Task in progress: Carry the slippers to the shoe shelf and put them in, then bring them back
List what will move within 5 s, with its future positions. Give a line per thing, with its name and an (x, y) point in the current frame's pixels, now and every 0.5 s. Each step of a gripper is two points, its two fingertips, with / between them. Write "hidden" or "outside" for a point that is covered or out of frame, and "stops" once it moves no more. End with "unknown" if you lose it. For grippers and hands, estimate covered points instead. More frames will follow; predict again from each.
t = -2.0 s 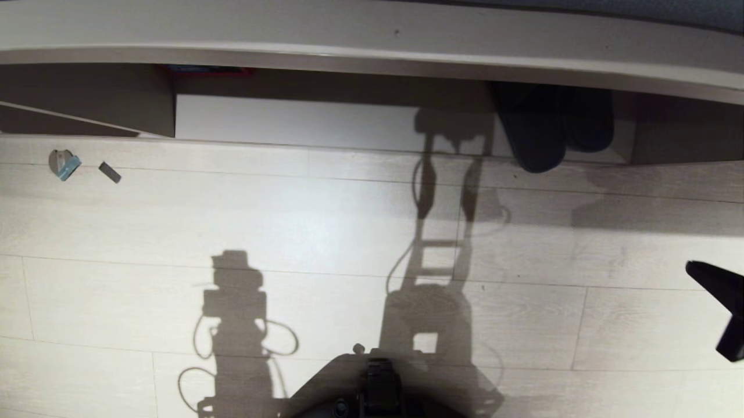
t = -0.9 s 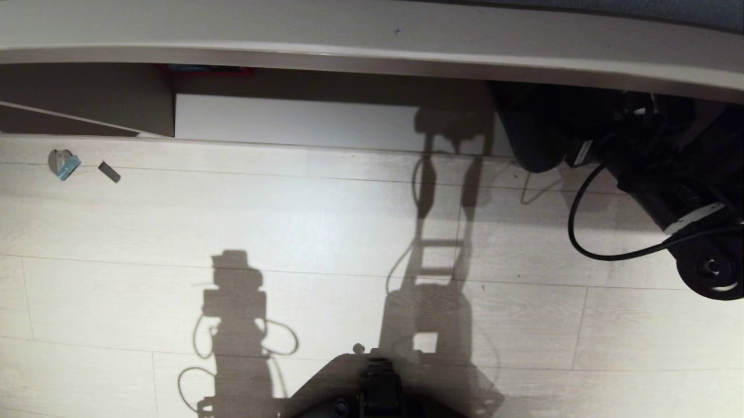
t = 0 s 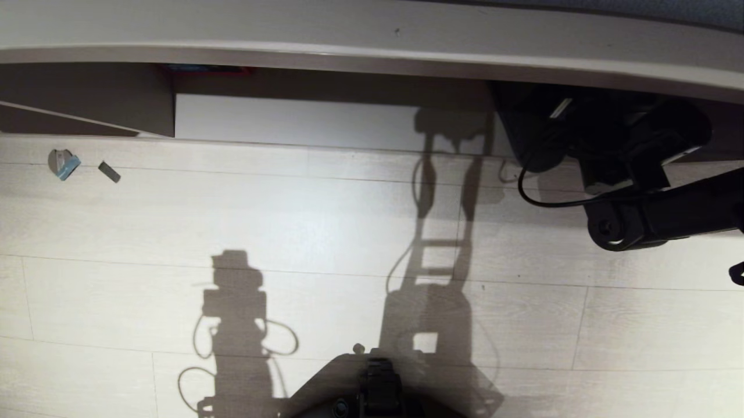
dark grey slipper: (525, 109) (525, 109) (525, 108) (533, 104) (541, 95) (551, 106) (567, 163) (637, 221) (691, 253) hidden (737, 348)
dark grey slipper: (585, 93) (585, 93) (585, 93) (583, 91) (583, 87) (594, 96) (608, 145) (666, 193) (711, 221) hidden (738, 323)
robot's right gripper: (549, 64)/(614, 66) (550, 60)/(613, 67) (551, 47)/(615, 55) (553, 39)/(599, 48) (578, 33)/(580, 34) (583, 43)/(585, 43) (585, 115)/(588, 115) (630, 185)/(633, 185) (742, 237)/outside outside outside

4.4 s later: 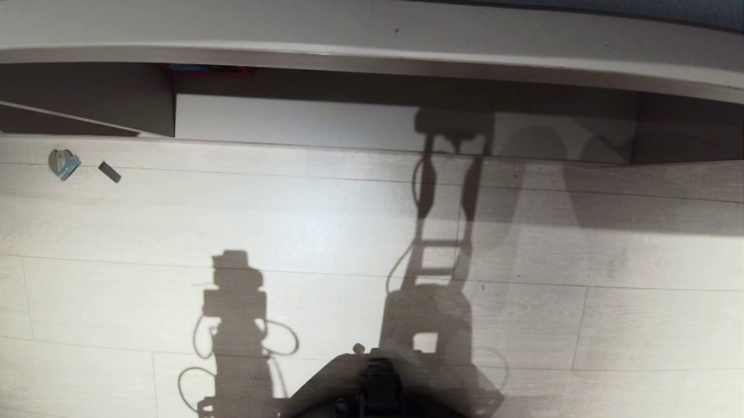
dark grey slipper: hidden hidden (727, 370) (705, 399) (699, 409) stops
dark grey slipper: hidden hidden (732, 341) (722, 374) (719, 386) stops

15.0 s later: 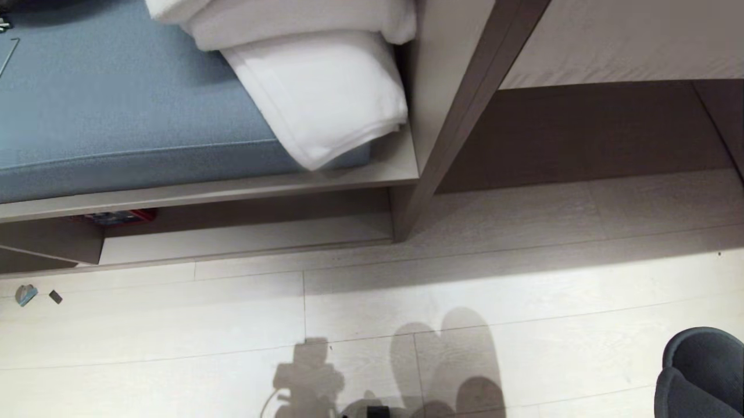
dark grey slipper: (694, 409) (693, 409) (693, 409) (691, 409) (691, 409) (714, 396) (693, 335) (641, 240) (597, 210) (564, 201) (563, 200)
dark grey slipper: (717, 387) (716, 387) (716, 387) (716, 387) (715, 387) (725, 368) (714, 317) (666, 215) (626, 189) (598, 188) (590, 187)
robot's right gripper: outside outside outside outside outside outside (715, 314)/(718, 314) (640, 193)/(642, 192) (591, 178)/(593, 177) (577, 171)/(579, 171) (579, 174)/(581, 174)

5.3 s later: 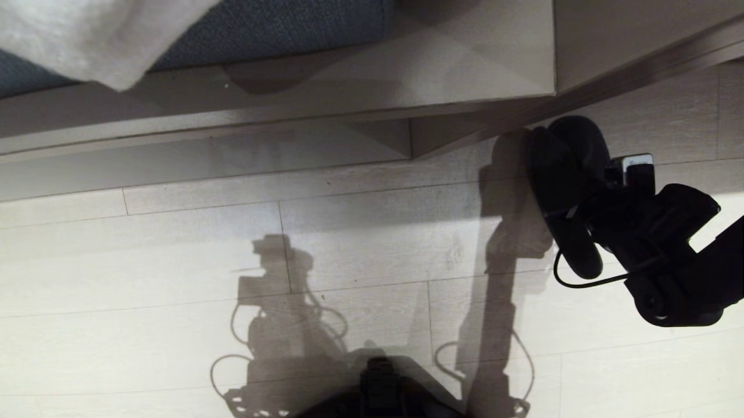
dark grey slipper: (563, 200) (542, 206) (522, 211) (524, 208) (524, 208) (524, 208) (524, 208) (524, 208) (521, 211) (516, 217) (503, 232)
dark grey slipper: (587, 186) (583, 185) (579, 183) (579, 183) (579, 183) (579, 183) (579, 183) (579, 183) (575, 187) (567, 194) (548, 211)
robot's right gripper: (576, 178)/(578, 178) (554, 196)/(585, 192) (547, 206)/(592, 201) (554, 221)/(607, 214) (574, 218)/(618, 211) (626, 236)/(628, 235) (681, 248)/(684, 248) outside outside outside outside

